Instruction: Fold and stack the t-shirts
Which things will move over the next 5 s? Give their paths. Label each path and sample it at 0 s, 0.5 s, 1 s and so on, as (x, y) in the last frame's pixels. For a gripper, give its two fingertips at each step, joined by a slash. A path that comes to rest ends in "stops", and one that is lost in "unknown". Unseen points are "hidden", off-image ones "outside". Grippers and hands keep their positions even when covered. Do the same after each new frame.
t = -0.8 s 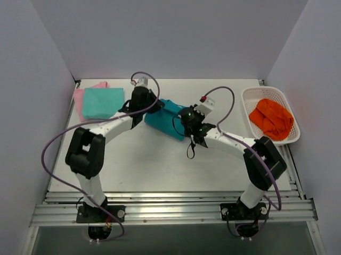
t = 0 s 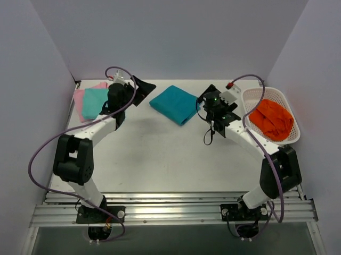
dark teal t-shirt: (176, 105) (177, 104) (180, 101) (180, 100) (182, 96) (178, 91) (155, 91) (132, 94) (120, 94) (110, 99) (103, 107)
left gripper: (156, 86)/(137, 105) (171, 112)/(162, 127) (179, 104)/(171, 120) (178, 105)/(170, 121) (183, 99)/(176, 112) (171, 98)/(168, 103) (143, 89)/(140, 92) (121, 89)/(118, 91) (109, 86)/(106, 89) (98, 95)/(94, 99) (90, 104)/(86, 110)
right gripper: (198, 100)/(206, 109) (213, 117)/(222, 127) (224, 122)/(232, 133) (224, 123)/(233, 133) (224, 123)/(233, 134) (227, 125)/(235, 136) (227, 126)/(235, 137) (221, 126)/(229, 136) (220, 126)/(228, 137) (218, 126)/(226, 137) (216, 127)/(224, 137)

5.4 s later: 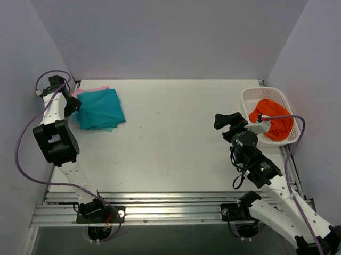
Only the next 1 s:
left gripper: (81, 103)/(76, 112) (89, 103)/(79, 113) (101, 125)/(88, 135)
right gripper: (215, 127)/(224, 137) (199, 129)/(209, 137) (175, 141)/(187, 143)

